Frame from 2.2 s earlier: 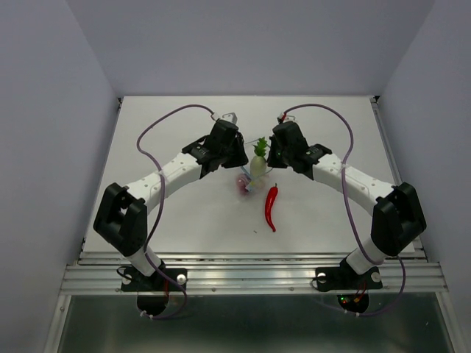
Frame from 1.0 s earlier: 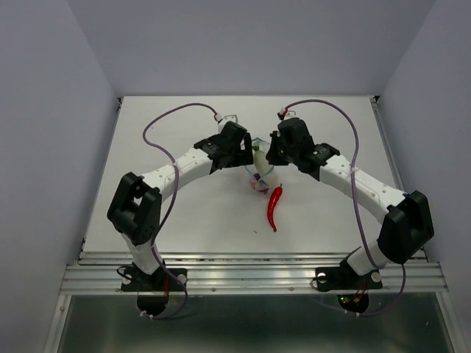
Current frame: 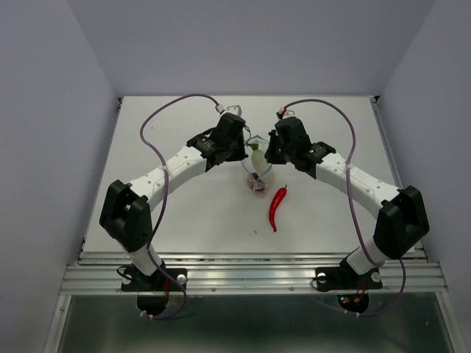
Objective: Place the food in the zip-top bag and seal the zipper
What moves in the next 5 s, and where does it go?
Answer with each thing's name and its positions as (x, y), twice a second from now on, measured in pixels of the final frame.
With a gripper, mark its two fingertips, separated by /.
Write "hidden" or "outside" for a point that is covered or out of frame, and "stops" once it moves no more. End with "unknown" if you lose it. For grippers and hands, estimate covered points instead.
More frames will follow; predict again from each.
clear zip-top bag: (258, 167) (256, 166) (253, 165) stops
red chili pepper: (274, 207) (274, 207) (274, 207) (274, 207) (276, 206) (273, 191) (260, 155) (254, 138) (258, 129) (253, 150) (250, 160)
white radish with green leaves: (259, 162) (256, 161) (254, 160) (253, 159) (253, 159) (253, 159) stops
purple onion: (255, 182) (255, 182) (252, 182) (247, 180) (247, 180) (246, 181) (246, 183) (242, 185) (241, 185) (241, 185) (245, 184)
robot's right gripper: (266, 155)/(266, 155) (251, 151)/(274, 150) (273, 180)/(296, 184) (272, 188)/(291, 194) (275, 194)/(285, 197) (280, 172)/(289, 174) (262, 125)/(269, 125) (251, 131)/(258, 131) (258, 114)/(265, 115) (252, 136)/(259, 137) (246, 151)/(254, 151)

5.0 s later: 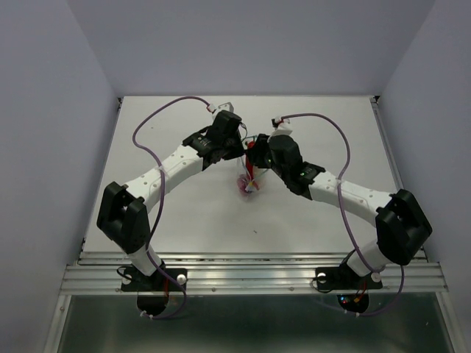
clear zip-top bag: (252, 166) (248, 167) (247, 167) (248, 166) (251, 165) (257, 163) (262, 159) (260, 162) (259, 164) stops
red chili pepper: (250, 160) (245, 163) (244, 163) (244, 163) (249, 160) (255, 158) (259, 156) (256, 160) (255, 161) stops
white radish with green leaves: (252, 163) (249, 163) (249, 163) (249, 162) (254, 160) (262, 159) (268, 158) (266, 162) (265, 163) (265, 163) (262, 169)
purple onion: (245, 184) (240, 184) (239, 184) (237, 186) (241, 179) (248, 178) (256, 177) (253, 181) (252, 182) (252, 183) (249, 187)
robot's left gripper: (243, 151)/(243, 151) (242, 150)/(242, 150) (240, 150)/(240, 150) (244, 150)/(244, 150) (249, 150)/(249, 150) (235, 158)/(257, 162) (228, 180)/(247, 190) (234, 182)/(246, 189) (239, 180)/(245, 184) (240, 181)/(244, 183) (243, 181)/(243, 181)
robot's right gripper: (246, 151)/(254, 151) (241, 155)/(257, 156) (244, 147)/(268, 146) (258, 147)/(283, 148) (263, 150)/(272, 150) (271, 142)/(273, 142) (269, 147)/(270, 147) (267, 150)/(268, 150) stops

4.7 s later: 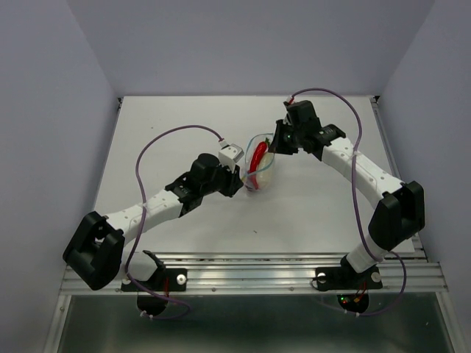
clear zip-top bag: (259, 164) (255, 168) (258, 168) (262, 172) (262, 174) (263, 176) (263, 176) (262, 177) (262, 179) (259, 182) (261, 183)
red chili pepper: (255, 162) (253, 166) (256, 166) (261, 171) (261, 175) (260, 177) (259, 178) (258, 180) stops
white radish with green leaves: (265, 163) (261, 172) (262, 173) (268, 176) (267, 178) (268, 181) (268, 181) (267, 183) stops
purple onion: (252, 183) (247, 189) (245, 183) (250, 189) (252, 194) (252, 196) (253, 197) (252, 198) (253, 201) (247, 197) (246, 196)
robot's left gripper: (240, 181)/(243, 183) (242, 178)/(242, 178) (245, 171)/(245, 171) (250, 177)/(250, 177) (252, 179)/(252, 179) (251, 181)/(251, 181) (250, 184)/(250, 184) (248, 185)/(248, 185) (249, 185)/(249, 185) (251, 176)/(251, 176) (251, 178)/(251, 178)
robot's right gripper: (268, 150)/(269, 150) (266, 150)/(271, 151) (262, 160)/(272, 137) (264, 180)/(259, 154) (257, 188)/(248, 165) (250, 181)/(246, 172) (249, 182)/(245, 172) (249, 183)/(245, 173) (250, 183)/(246, 173) (254, 188)/(249, 178) (253, 188)/(248, 176)

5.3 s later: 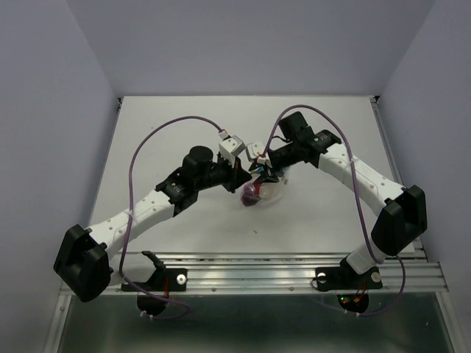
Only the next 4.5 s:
clear zip-top bag: (264, 184) (264, 184) (263, 184) (262, 184) (257, 184) (251, 179) (249, 170) (248, 166) (255, 173) (266, 182)
red chili pepper: (260, 183) (260, 182) (259, 182) (257, 181) (251, 179) (246, 175) (244, 166) (244, 160) (253, 167) (267, 179)
white radish with green leaves: (269, 186) (269, 185) (268, 185) (268, 186) (262, 185) (255, 181) (252, 173) (252, 169) (255, 171) (259, 173)
purple onion: (249, 196) (248, 196) (248, 196) (246, 195) (240, 194) (234, 191) (233, 183) (234, 179) (239, 180) (246, 182)
robot's left gripper: (251, 176)/(251, 176) (251, 175)/(251, 175) (250, 177)/(250, 177) (246, 178)/(246, 178) (235, 182)/(235, 182) (225, 181)/(225, 181) (223, 179)/(223, 179) (224, 161)/(224, 161) (236, 198)/(244, 200) (234, 197)/(259, 200)
robot's right gripper: (251, 184)/(247, 172) (249, 179)/(247, 171) (249, 178)/(247, 170) (247, 174)/(247, 172) (248, 173)/(248, 171) (270, 158)/(270, 156) (275, 152)/(275, 151) (273, 136)/(274, 134) (280, 159)/(299, 143) (308, 141)/(335, 143)

